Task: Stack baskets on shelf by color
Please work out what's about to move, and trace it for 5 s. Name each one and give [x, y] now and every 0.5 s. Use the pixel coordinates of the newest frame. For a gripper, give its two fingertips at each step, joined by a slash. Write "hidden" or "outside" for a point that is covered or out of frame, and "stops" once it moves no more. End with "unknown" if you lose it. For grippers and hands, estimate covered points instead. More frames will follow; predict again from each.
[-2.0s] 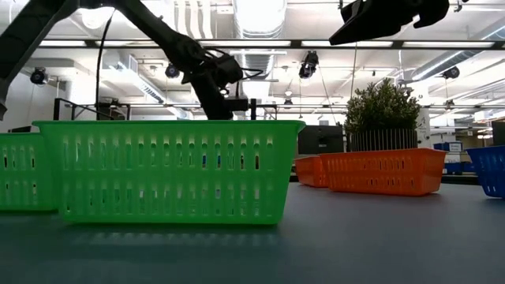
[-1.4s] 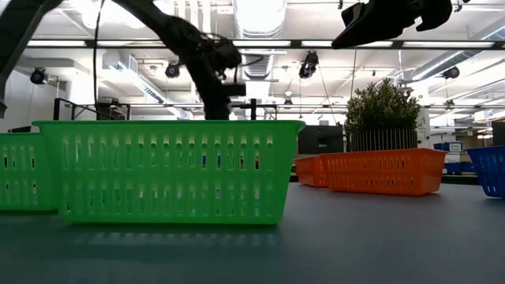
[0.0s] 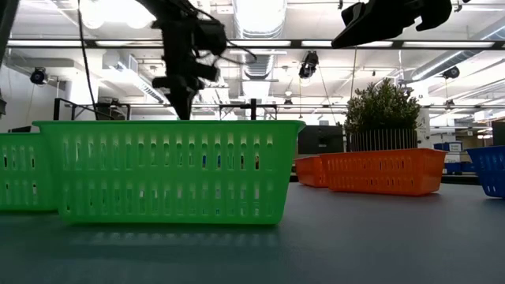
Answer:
green plastic basket: [33, 171] [33, 171] [33, 171] [33, 171] [33, 171] [34, 171] [45, 141] [98, 108] [165, 95] [169, 115] [168, 120]
robot's left gripper: [184, 123]/[184, 123] [167, 106]/[167, 106] [114, 64]/[114, 64] [21, 81]/outside [35, 121]/outside [15, 160]/outside outside [95, 75]/[95, 75] [153, 90]/[153, 90] [162, 110]/[162, 110] [161, 112]/[161, 112]

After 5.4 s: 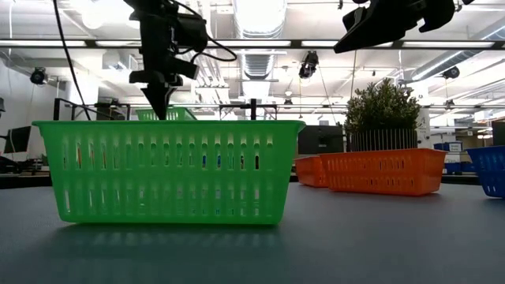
robot's left gripper: [162, 119]/[162, 119] [160, 123]/[160, 123] [159, 123]/[159, 123] [158, 123]/[158, 123] [161, 121]/[159, 122] [175, 127]/[173, 128] [154, 124]/[153, 124] [134, 94]/[134, 94] [196, 32]/[195, 31] [205, 44]/[204, 44] [200, 58]/[200, 58]
robot's right gripper: [337, 49]/[337, 49] [337, 50]/[337, 50] [337, 50]/[337, 50] [337, 50]/[337, 50] [338, 52]/[338, 52] [339, 52]/[339, 52] [339, 52]/[339, 52] [339, 52]/[339, 52] [338, 52]/[338, 52] [356, 107]/[356, 107] [374, 143]/[374, 143]

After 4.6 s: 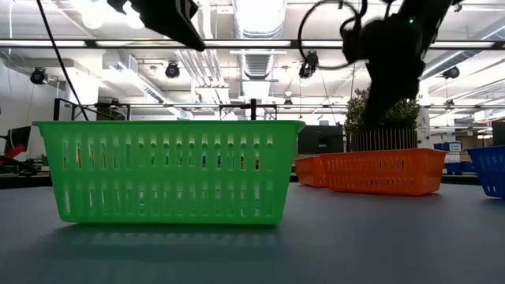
orange plastic basket: [383, 171] [383, 171] [383, 171] [376, 169] [340, 158] [303, 147] [284, 149] [276, 158] [268, 168] [265, 172] [264, 170]
robot's left gripper: [203, 49]/[202, 49] [199, 60]/[198, 60] [199, 62]/[198, 62] [199, 62]/[199, 62] [200, 61]/[200, 61] [216, 45]/[215, 45] [224, 39]/[223, 39] [223, 54]/[222, 52] [240, 77]/[239, 76] [277, 123]/[276, 124] [272, 157]/[273, 158]
robot's right gripper: [370, 122]/[370, 122] [372, 144]/[372, 144] [441, 141]/[440, 141] [456, 153]/[436, 153] [380, 154]/[378, 155] [296, 109]/[296, 109] [263, 149]/[263, 148] [259, 141]/[255, 139] [312, 84]/[307, 86] [319, 45]/[315, 47] [317, 50]/[314, 52]

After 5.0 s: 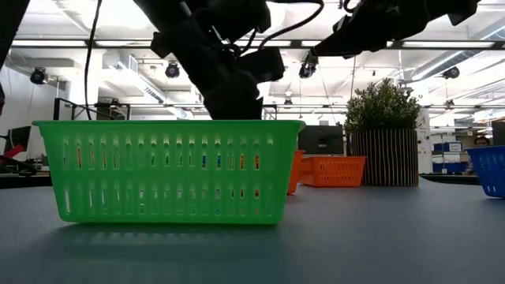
orange plastic basket: [265, 172] [252, 141] [234, 112] [177, 103] [128, 97] [119, 112] [112, 126] hidden hidden hidden hidden
robot's left gripper: [271, 157]/[272, 158] [269, 161]/[269, 161] [224, 93]/[224, 93] [150, 54]/[150, 54] [119, 91]/[119, 91] [111, 103]/[111, 103] [112, 117]/[112, 117] [112, 117]/[109, 119] [130, 102]/[129, 104] [120, 137]/[120, 138] [111, 127]/[111, 127]

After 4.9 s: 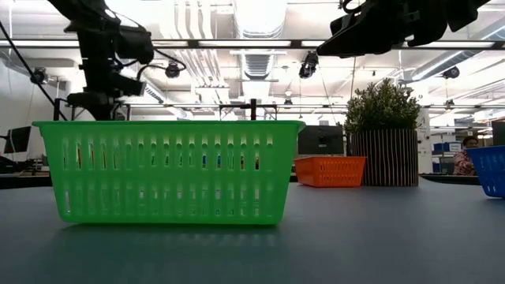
blue plastic basket: [493, 171] [493, 171] [493, 171] [493, 171] [494, 135] [495, 117] [483, 147] [473, 172] [472, 157] [444, 112] [317, 41]
robot's left gripper: [110, 131]/[110, 131] [165, 59]/[165, 59] [189, 8]/[189, 8] outside outside outside outside outside outside [195, 1]/[195, 1] outside
robot's right gripper: [323, 50]/[321, 51] [326, 51]/[324, 53] [419, 51]/[415, 55] outside outside outside outside outside outside outside outside

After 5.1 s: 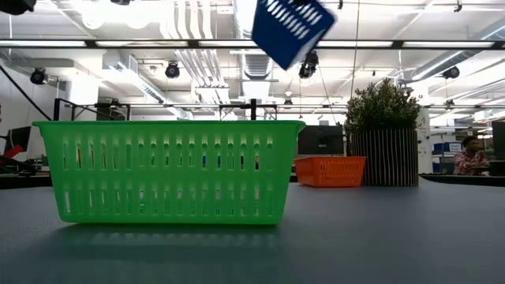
blue plastic basket: [292, 27] [251, 43] [218, 77] [214, 101] [216, 121] [216, 129] [215, 133] hidden hidden hidden hidden
robot's right gripper: [299, 5]/[299, 5] [249, 28]/[249, 28] [211, 72]/[211, 72] [217, 110]/[217, 110] [218, 116]/[218, 116] [217, 120]/[218, 119] [210, 103]/[211, 102] [196, 106]/[196, 106] [196, 106]/[196, 106] [212, 130]/[212, 130] [206, 140]/[206, 140]

